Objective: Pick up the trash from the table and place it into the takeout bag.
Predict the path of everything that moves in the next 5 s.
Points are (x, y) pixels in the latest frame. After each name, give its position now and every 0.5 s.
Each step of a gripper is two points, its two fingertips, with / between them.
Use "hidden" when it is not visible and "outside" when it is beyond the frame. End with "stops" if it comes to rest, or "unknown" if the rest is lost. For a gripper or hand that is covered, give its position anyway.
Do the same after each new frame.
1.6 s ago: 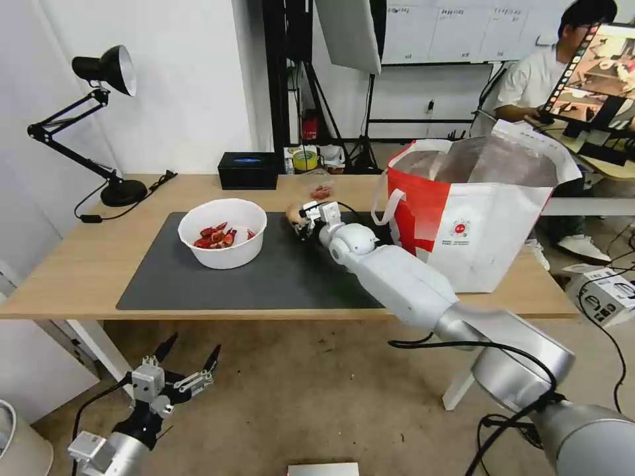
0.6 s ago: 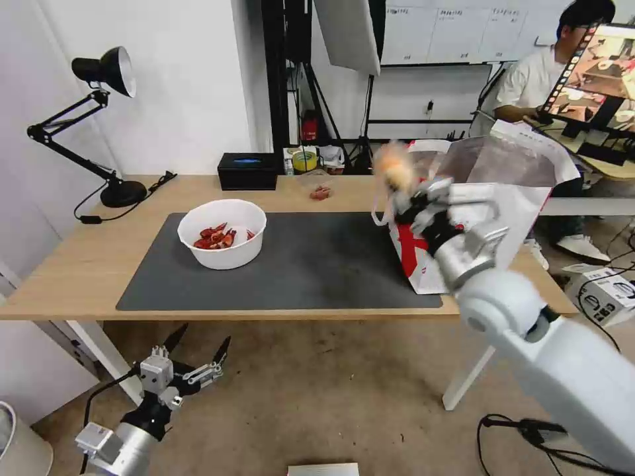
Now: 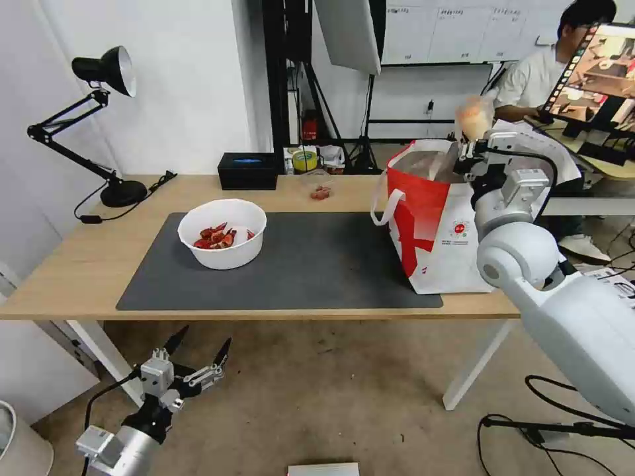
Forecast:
robot's left gripper: (187, 328)/(231, 341) (185, 328)/(229, 341) (183, 327)/(228, 340) (179, 325)/(225, 337) (179, 327)/(224, 338) (184, 335)/(228, 346) (184, 336)/(229, 347) (172, 321)/(218, 329) (153, 251)/(196, 248) (133, 221)/(174, 213) (158, 231)/(193, 218)
robot's right gripper: (464, 124)/(460, 125) (496, 135)/(468, 136) (509, 137)/(456, 140) (459, 145)/(411, 150) (393, 213)/(354, 231) (395, 302)/(359, 323) (406, 316)/(369, 332) stops

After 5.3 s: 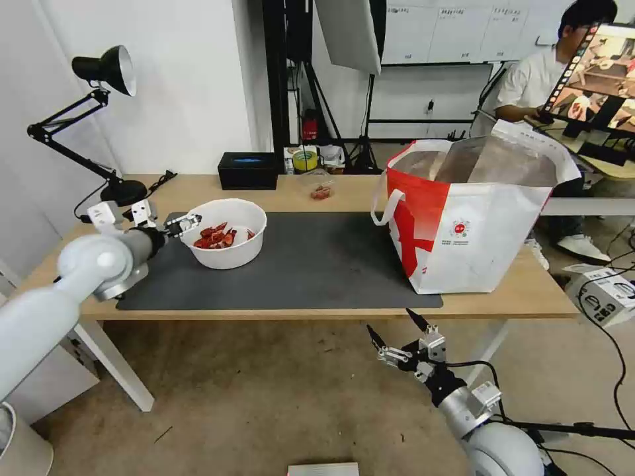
white bowl with crayfish shells: (223, 233) (223, 233) (223, 233) (223, 233) (225, 236) (244, 207) (288, 160) (349, 118) (405, 107) (429, 121) (440, 127)
robot's left gripper: (168, 231)/(201, 217) (172, 236)/(208, 225) (169, 240)/(204, 230) (182, 238)/(198, 234) (190, 234)/(190, 234) (202, 202)/(202, 202) (236, 145)/(236, 145) (296, 105)/(296, 105) (353, 95)/(353, 95) (375, 109)/(375, 109) (392, 113)/(392, 113)

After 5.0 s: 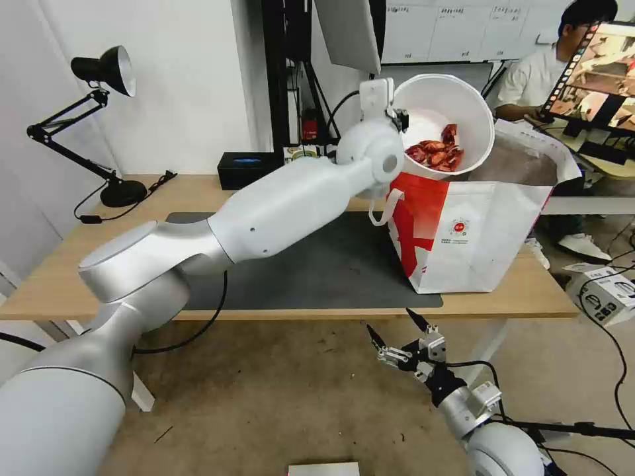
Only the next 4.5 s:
white bowl with crayfish shells: (440, 127) (449, 145) hidden hidden hidden hidden hidden hidden hidden hidden
robot's left gripper: (392, 113)/(392, 113) (402, 128)/(402, 128) (419, 153)/(420, 153) (402, 162)/(426, 164) (372, 148)/(420, 149) (289, 169)/(331, 166) (188, 200)/(230, 199) (161, 252)/(205, 252) (163, 309)/(207, 310) (168, 327)/(212, 328)

